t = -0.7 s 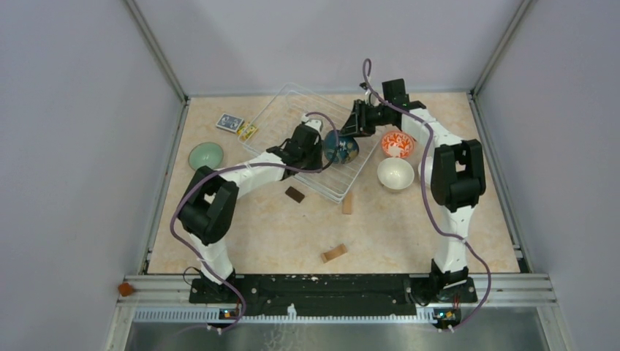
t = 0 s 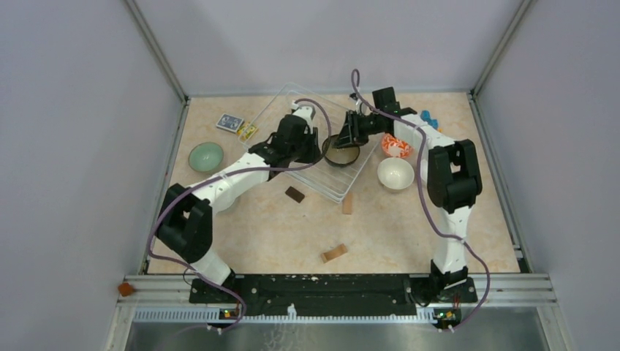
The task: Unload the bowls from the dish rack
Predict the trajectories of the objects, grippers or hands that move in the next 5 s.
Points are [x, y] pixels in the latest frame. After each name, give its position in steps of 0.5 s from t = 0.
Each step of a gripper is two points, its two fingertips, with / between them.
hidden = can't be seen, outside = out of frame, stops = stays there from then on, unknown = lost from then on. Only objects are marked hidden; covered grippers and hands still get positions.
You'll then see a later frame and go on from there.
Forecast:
dark blue bowl with olive interior: [341, 150] [342, 150] [342, 149] [339, 149] [328, 138] [291, 162] [266, 202] [266, 204] [271, 206] stops
robot's left gripper: [312, 152]/[319, 153] [296, 146]/[312, 147] [277, 152]/[299, 152] [266, 156]/[290, 155] [259, 155]/[284, 153] [235, 150]/[263, 144] [210, 147]/[240, 139] [210, 149]/[240, 142] [209, 150]/[239, 143] [211, 150]/[241, 143] [225, 148]/[254, 144]
robot's right gripper: [332, 147]/[336, 148] [335, 139]/[346, 137] [346, 140]/[363, 137] [351, 147]/[353, 147] [352, 135]/[352, 135] [305, 151]/[305, 151] [277, 192]/[277, 192] [280, 193]/[281, 192] [286, 196]/[288, 195] [284, 186]/[294, 180] [334, 155]/[346, 151]

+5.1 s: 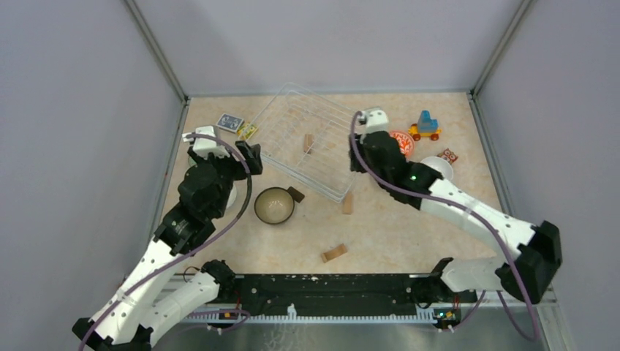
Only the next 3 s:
robot's left gripper: [228, 148]/[258, 145] [241, 168]/[267, 161] [241, 168]/[266, 164] [247, 168]/[272, 165] [226, 161]/[252, 158] [226, 164]/[251, 164] [230, 166]/[255, 169]
robot's right gripper: [350, 151]/[363, 149] [427, 148]/[447, 155] [424, 156]/[448, 161] [420, 167]/[443, 170] [425, 165]/[451, 170] [417, 166]/[444, 169] [417, 166]/[443, 168]

